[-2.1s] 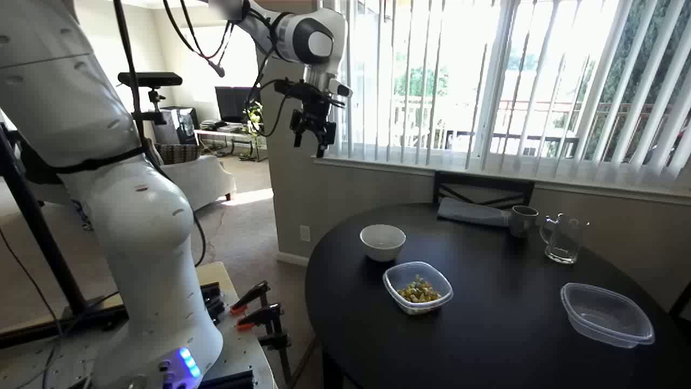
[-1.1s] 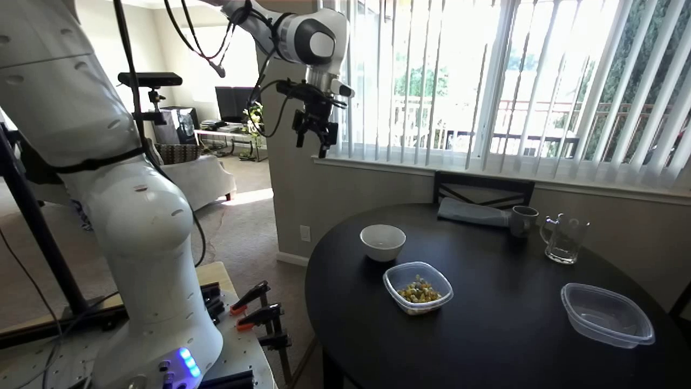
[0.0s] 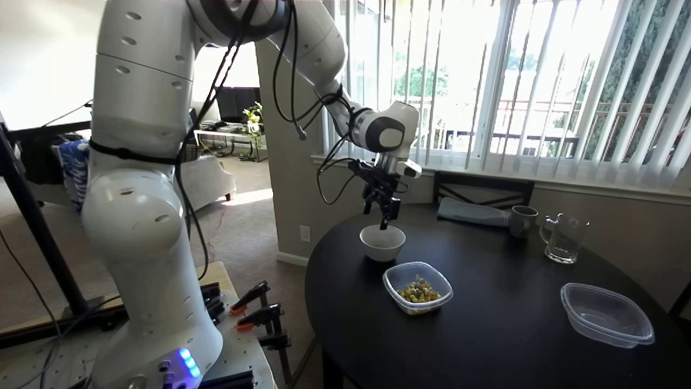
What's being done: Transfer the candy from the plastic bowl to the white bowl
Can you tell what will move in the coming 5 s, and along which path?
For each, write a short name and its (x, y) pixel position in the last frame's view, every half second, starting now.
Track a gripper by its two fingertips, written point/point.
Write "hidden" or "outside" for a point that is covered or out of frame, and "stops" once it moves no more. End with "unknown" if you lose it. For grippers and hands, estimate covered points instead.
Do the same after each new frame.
black two-finger gripper: (366, 213)/(383, 229) (369, 213)/(386, 229) (379, 220)/(395, 236) (389, 239)/(403, 258) (399, 250)/(412, 269) (404, 254)/(416, 272) (407, 259)/(418, 276) (413, 269)/(419, 279) (415, 273)/(418, 276) (414, 270)/(416, 274) (407, 262)/(409, 265)

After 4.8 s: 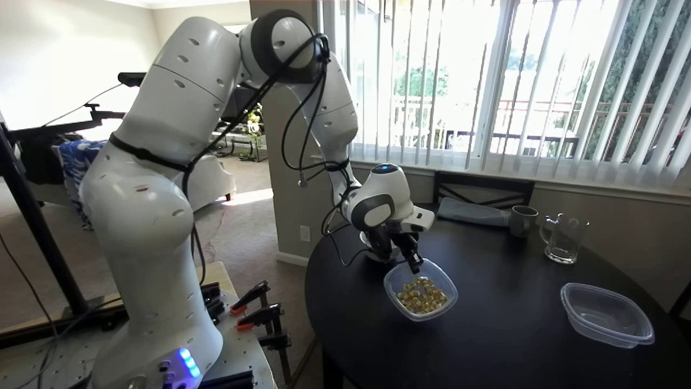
clear plastic bowl: (420, 290) (404, 267) (390, 245) (380, 223) (371, 201) (366, 192) (363, 204) (360, 202) (364, 202) stops
gold-wrapped candy: (421, 296) (405, 273) (391, 250) (381, 227) (372, 205) (367, 195) (364, 208) (361, 207) (366, 208) (371, 210) (373, 213)
black two-finger gripper: (413, 269)/(416, 272) (397, 251)/(399, 254) (381, 232)/(384, 235) (375, 210)/(377, 213) (368, 189)/(370, 192) (365, 180)/(367, 182) (364, 193)/(365, 195) (363, 191)/(364, 193) (368, 191)/(368, 193) (372, 191)/(372, 193) (374, 192)/(373, 194)

